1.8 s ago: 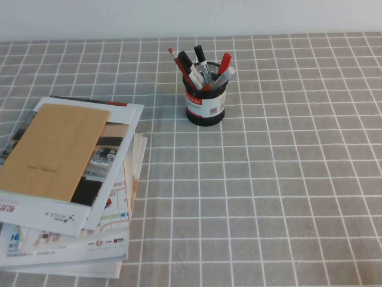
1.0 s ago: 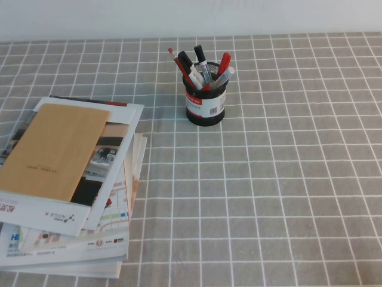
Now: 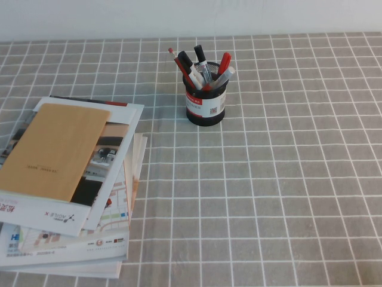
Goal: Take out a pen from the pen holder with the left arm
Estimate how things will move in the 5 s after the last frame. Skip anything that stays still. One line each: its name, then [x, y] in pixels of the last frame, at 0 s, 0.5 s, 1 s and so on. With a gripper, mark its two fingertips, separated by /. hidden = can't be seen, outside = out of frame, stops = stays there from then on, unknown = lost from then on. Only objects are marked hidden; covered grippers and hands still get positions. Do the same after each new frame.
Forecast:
red pencil: [189, 80] [189, 80] [189, 80] [189, 80] [189, 80] [189, 80] [189, 80] [185, 75] [181, 64] [177, 12] [160, 68]
black robot gripper: outside outside outside [103, 103]/[100, 92] [172, 94]/[167, 76] [187, 71]/[192, 60] [190, 70]/[190, 60] [189, 64]/[185, 55] [184, 50]/[180, 41] [177, 4]/[173, 0] [153, 30]/[159, 24]

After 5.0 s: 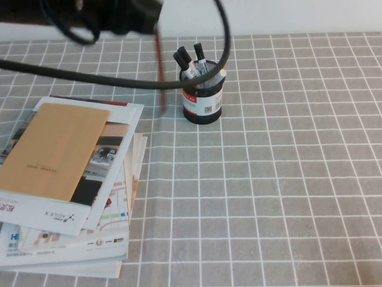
red pencil: [160, 68] [128, 176] [182, 186] [181, 176] [167, 174] [154, 177] [148, 178] stops
black robot gripper: [153, 30]/[159, 24] [139, 132]/[145, 129] [190, 145]/[196, 144] [186, 137]/[192, 136] [166, 137]/[171, 136] [156, 144]/[162, 143] [151, 145]/[157, 145] [148, 131]/[156, 131] [147, 113]/[155, 113] [140, 83]/[150, 83] [127, 127]/[133, 115]

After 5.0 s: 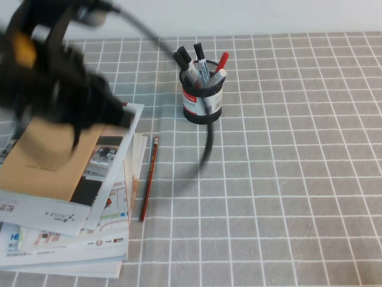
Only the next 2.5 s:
black robot gripper: [127, 127]/[133, 115] [23, 245]/[20, 231] outside outside outside outside

